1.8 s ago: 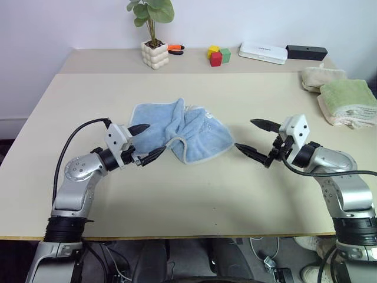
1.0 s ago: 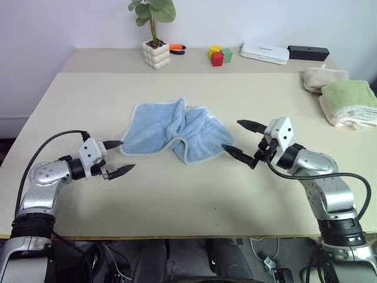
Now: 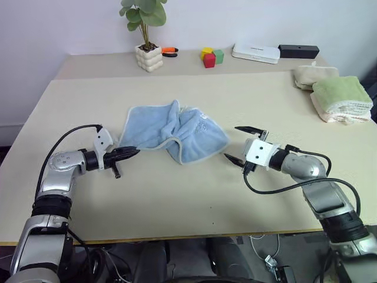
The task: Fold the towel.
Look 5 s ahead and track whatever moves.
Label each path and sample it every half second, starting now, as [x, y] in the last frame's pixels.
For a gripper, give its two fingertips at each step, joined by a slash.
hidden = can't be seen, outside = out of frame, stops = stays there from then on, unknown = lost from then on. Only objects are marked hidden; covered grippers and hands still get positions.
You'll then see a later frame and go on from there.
light blue towel: [174, 131] [176, 131] [178, 131] [178, 128] [171, 72] [174, 82] [178, 128] [180, 151] [184, 152] stops
left gripper: [137, 148]/[140, 150] [133, 140]/[136, 143] [130, 133]/[133, 135] [123, 123]/[125, 125] [100, 63]/[102, 65] [106, 85]/[108, 87] [114, 150]/[117, 153] [111, 178]/[114, 182] [117, 164]/[119, 169] [121, 151]/[124, 155] [124, 148]/[126, 152]
right gripper: [234, 127]/[224, 154] [232, 131]/[224, 149] [229, 135]/[225, 143] [239, 133]/[237, 134] [249, 66]/[248, 68] [248, 84]/[247, 86] [253, 138]/[251, 139] [261, 163]/[259, 164] [264, 153]/[262, 155] [263, 141]/[262, 143] [258, 139]/[258, 142]

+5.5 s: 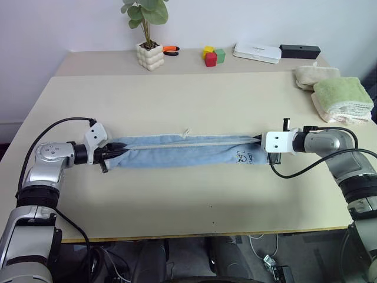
light blue towel: [186, 151] [185, 151] [184, 150] [184, 150] [184, 151] [184, 152] [182, 152] [178, 152] [176, 152] [188, 153] [201, 155]
left gripper: [127, 144]/[129, 150] [119, 132]/[128, 144] [115, 116]/[122, 123] [148, 114]/[152, 115] [150, 127]/[152, 128] [128, 137]/[136, 141] [124, 128]/[142, 139] [133, 124]/[146, 142] [138, 122]/[148, 144] [135, 119]/[147, 140] [137, 118]/[148, 138]
right gripper: [253, 137]/[253, 141] [256, 119]/[251, 136] [247, 100]/[241, 111] [231, 108]/[228, 111] [242, 129]/[239, 131] [266, 135]/[255, 136] [279, 143]/[256, 140] [261, 150]/[250, 144] [252, 151]/[248, 147] [267, 156]/[265, 155] [268, 145]/[266, 144]

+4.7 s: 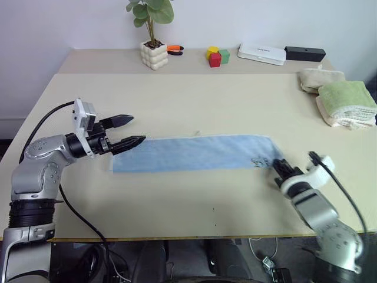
light blue towel: [197, 153] [204, 156] [196, 156] [191, 157] [186, 157] [186, 157] [186, 157] [186, 157] [189, 157] [193, 156] [204, 150]
left gripper: [134, 117]/[146, 137] [138, 119]/[150, 139] [137, 119]/[148, 139] [137, 119]/[149, 139] [138, 119]/[149, 139] [138, 131]/[149, 144] [138, 144]/[150, 149] [137, 163]/[144, 164] [139, 171]/[146, 165] [150, 165]/[156, 154] [183, 131]/[186, 129]
right gripper: [277, 161]/[274, 160] [262, 134]/[260, 134] [235, 131]/[230, 135] [226, 126]/[216, 132] [216, 120]/[203, 129] [215, 127]/[203, 140] [214, 134]/[199, 154] [223, 129]/[211, 155] [228, 123]/[217, 150] [235, 119]/[222, 146] [269, 129]/[254, 156]

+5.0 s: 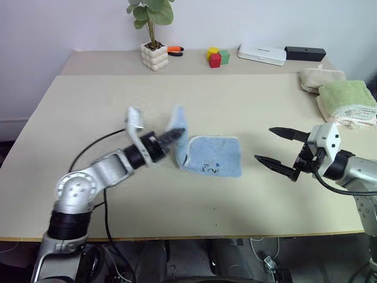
light blue towel: [204, 150] [216, 150] [219, 154] [219, 155] [219, 155] [219, 156] [219, 156] [219, 156] [217, 156] [232, 137] [286, 143]
left gripper: [183, 131]/[186, 129] [232, 149]/[235, 150] [229, 160]/[246, 175] [220, 130]/[236, 138] [209, 118]/[214, 119] [207, 134]/[209, 134] [186, 126]/[202, 132] [172, 119]/[187, 135] [168, 137]/[177, 162] [178, 136]/[190, 158] [187, 130]/[196, 152]
right gripper: [269, 129]/[254, 156] [279, 129]/[260, 154] [283, 120]/[262, 146] [277, 90]/[250, 107] [238, 118]/[231, 121] [241, 142]/[238, 143] [282, 123]/[256, 128] [252, 135]/[231, 139] [238, 163]/[221, 157] [241, 138]/[238, 135] [288, 148]/[286, 145]

